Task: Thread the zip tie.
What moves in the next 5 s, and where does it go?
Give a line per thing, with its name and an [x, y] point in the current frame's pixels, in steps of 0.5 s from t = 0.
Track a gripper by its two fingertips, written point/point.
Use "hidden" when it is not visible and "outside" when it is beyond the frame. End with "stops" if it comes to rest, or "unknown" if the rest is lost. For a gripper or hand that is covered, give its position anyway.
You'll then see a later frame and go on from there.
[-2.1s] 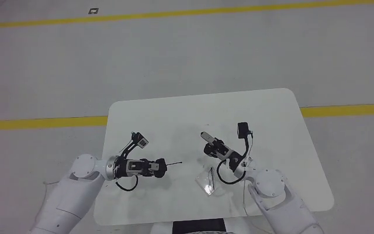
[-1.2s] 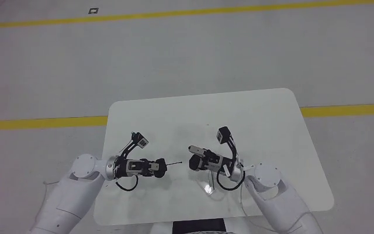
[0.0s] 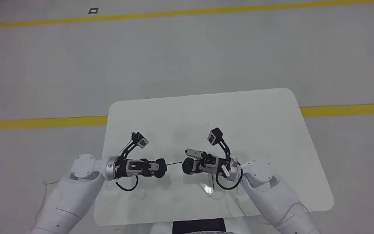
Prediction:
robot's left gripper: [166, 168]/[166, 167] [166, 168]/[166, 167] [166, 168]/[166, 167] [166, 168]/[166, 167] [166, 168]/[166, 167] [167, 170]/[162, 165] [166, 171]/[156, 163] [170, 170]/[160, 162] [174, 169]/[165, 160] [176, 170]/[167, 162] [177, 169]/[170, 162]
robot's right gripper: [187, 150]/[183, 166] [186, 155]/[182, 163] [183, 159]/[180, 165] [179, 161]/[178, 164] [179, 162]/[179, 162] [180, 162]/[180, 162] [180, 162]/[180, 162] [180, 158]/[180, 159] [179, 157]/[179, 157] [178, 158]/[178, 158] [179, 162]/[179, 162]

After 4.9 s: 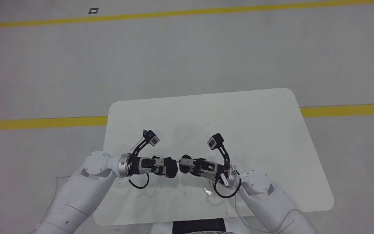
black zip tie: [171, 163] [172, 164] [173, 164] [173, 165] [172, 167] [171, 168] [171, 169] [170, 169] [170, 169] [168, 168] [163, 166]
robot's left gripper: [177, 169]/[170, 161] [180, 169]/[177, 165] [180, 169]/[178, 166] [179, 169]/[179, 167] [179, 169]/[179, 169] [180, 169]/[179, 169] [180, 169]/[180, 169] [179, 169]/[179, 169] [179, 169]/[179, 169] [180, 168]/[180, 168] [168, 164]/[168, 164]
robot's right gripper: [179, 161]/[179, 161] [179, 164]/[179, 165] [181, 163]/[181, 163] [182, 166]/[182, 166] [181, 168]/[181, 169] [180, 170]/[180, 170] [180, 171]/[180, 171] [182, 167]/[182, 168] [192, 159]/[191, 167] stops

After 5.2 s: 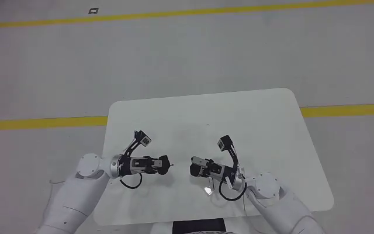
robot's right gripper: [193, 158]/[191, 167] [193, 158]/[191, 167] [193, 158]/[191, 167] [193, 158]/[191, 167] [193, 158]/[191, 167] [192, 165]/[206, 165] [190, 181]/[211, 177] [191, 184]/[218, 176] [188, 191]/[217, 179] stops

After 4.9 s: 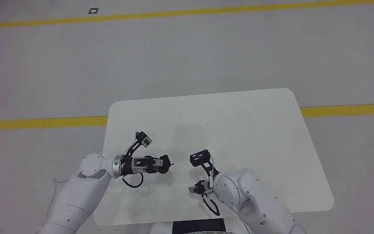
black zip tie: [213, 178] [213, 178] [213, 178] [213, 178] [213, 178] [213, 178] [213, 178] [213, 178] [212, 178] [207, 178] [203, 174]
robot's right gripper: [188, 190]/[218, 177] [188, 188]/[218, 176] [200, 180]/[212, 175] [202, 182]/[211, 178] [204, 181]/[209, 179] [205, 181]/[211, 179] [205, 180]/[209, 179] [205, 179]/[210, 178] [208, 179]/[208, 178] [206, 179]/[206, 179] [201, 172]/[202, 172]

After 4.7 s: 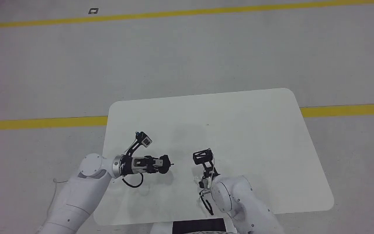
black zip tie: [205, 177] [201, 173] [199, 168] [195, 161] [192, 158] [190, 156] [187, 154] [183, 152] [181, 153] stops
robot's right gripper: [204, 179]/[204, 179] [200, 170]/[201, 170] [198, 166]/[199, 166] [193, 158]/[193, 158] [191, 157]/[191, 157] [193, 156]/[194, 155] [183, 154]/[183, 154] [183, 152]/[183, 151] [181, 152]/[182, 151] [178, 153]/[179, 153] [178, 153]/[178, 153]

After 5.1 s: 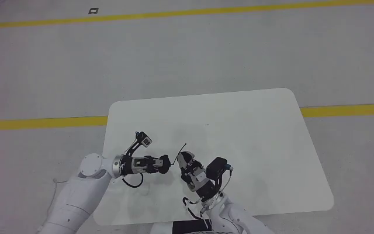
black zip tie: [179, 153] [179, 154] [177, 156] [175, 158] [175, 159] [175, 159] [175, 160] [175, 161] [175, 161] [175, 161] [175, 158]
robot's right gripper: [178, 153]/[178, 153] [178, 154]/[178, 153] [178, 155]/[178, 155] [176, 156]/[176, 156] [177, 157]/[177, 157] [176, 158]/[176, 158] [175, 159]/[176, 159] [175, 160]/[175, 159] [174, 160]/[177, 158] [171, 171]/[195, 154] [178, 168]/[197, 155]

